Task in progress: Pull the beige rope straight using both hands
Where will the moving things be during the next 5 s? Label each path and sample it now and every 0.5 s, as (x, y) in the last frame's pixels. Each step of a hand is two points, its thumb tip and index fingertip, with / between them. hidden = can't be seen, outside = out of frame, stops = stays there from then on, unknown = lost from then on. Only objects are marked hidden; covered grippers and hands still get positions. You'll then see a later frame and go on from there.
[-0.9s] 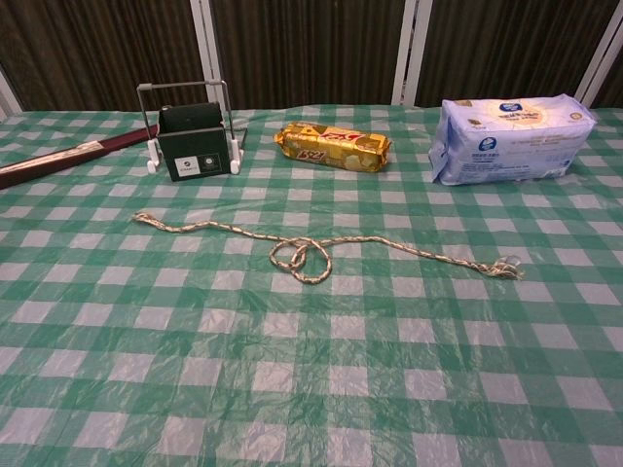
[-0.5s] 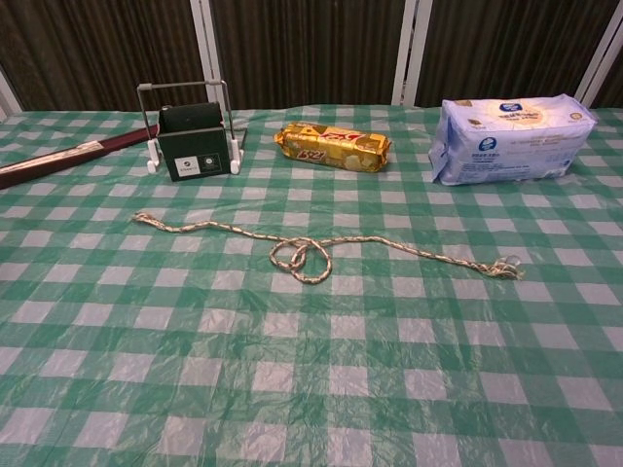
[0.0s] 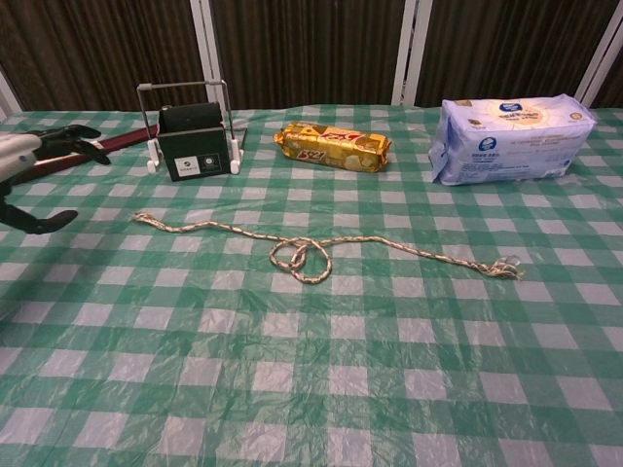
beige rope: (323, 250) (323, 250) (323, 250) (323, 250) (319, 249) (316, 247) (305, 246) (296, 245) stops
left robot hand: (76, 213)/(108, 162) (163, 222)/(179, 202) (165, 229)/(173, 219) (164, 231)/(167, 225) (159, 230)/(159, 223) (147, 216)/(147, 209) (130, 215)/(129, 208) (123, 210)/(123, 204) (128, 210)/(128, 203) (128, 208)/(128, 202) (115, 204)/(115, 198)
right robot hand: outside outside outside outside outside (621, 268)/(611, 216) (529, 284)/(506, 253) (468, 275)/(452, 249) (460, 272)/(446, 251) (459, 267)/(457, 257) (480, 253)/(479, 244)

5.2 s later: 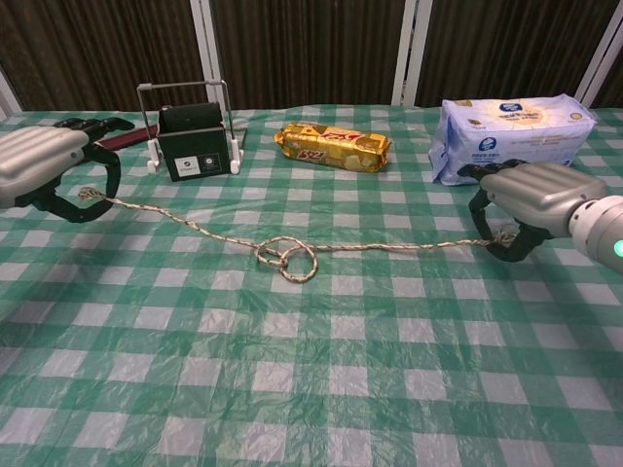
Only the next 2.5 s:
beige rope: (294, 244) (311, 233) (317, 234) (326, 262) (336, 261) (336, 261)
left robot hand: (110, 202)/(110, 197) (46, 205)/(46, 198) (22, 229)/(22, 223) (31, 251)/(33, 243) (41, 254)/(73, 227) outside
right robot hand: (489, 247)/(489, 239) (581, 222)/(582, 214) outside outside outside outside

